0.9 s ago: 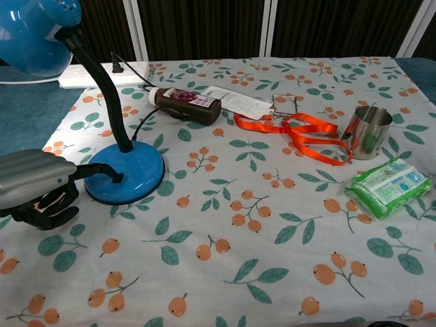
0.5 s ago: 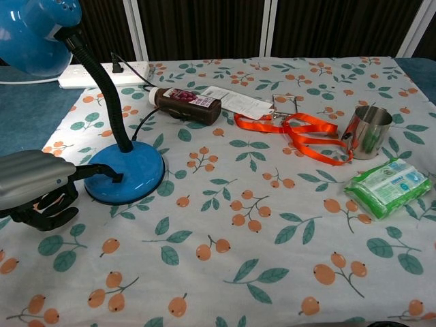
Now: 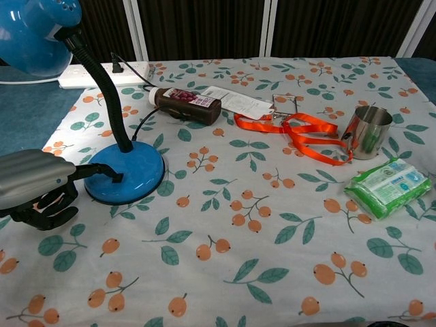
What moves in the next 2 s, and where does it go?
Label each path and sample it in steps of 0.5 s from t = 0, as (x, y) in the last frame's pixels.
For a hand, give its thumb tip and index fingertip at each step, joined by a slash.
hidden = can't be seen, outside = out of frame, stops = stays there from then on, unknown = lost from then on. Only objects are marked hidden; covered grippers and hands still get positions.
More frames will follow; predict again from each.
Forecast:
five-fingered robot hand: (76, 210)/(119, 179) (76, 210)/(119, 179) (78, 210)/(120, 179) (71, 201)/(109, 163) (51, 184)/(89, 134)

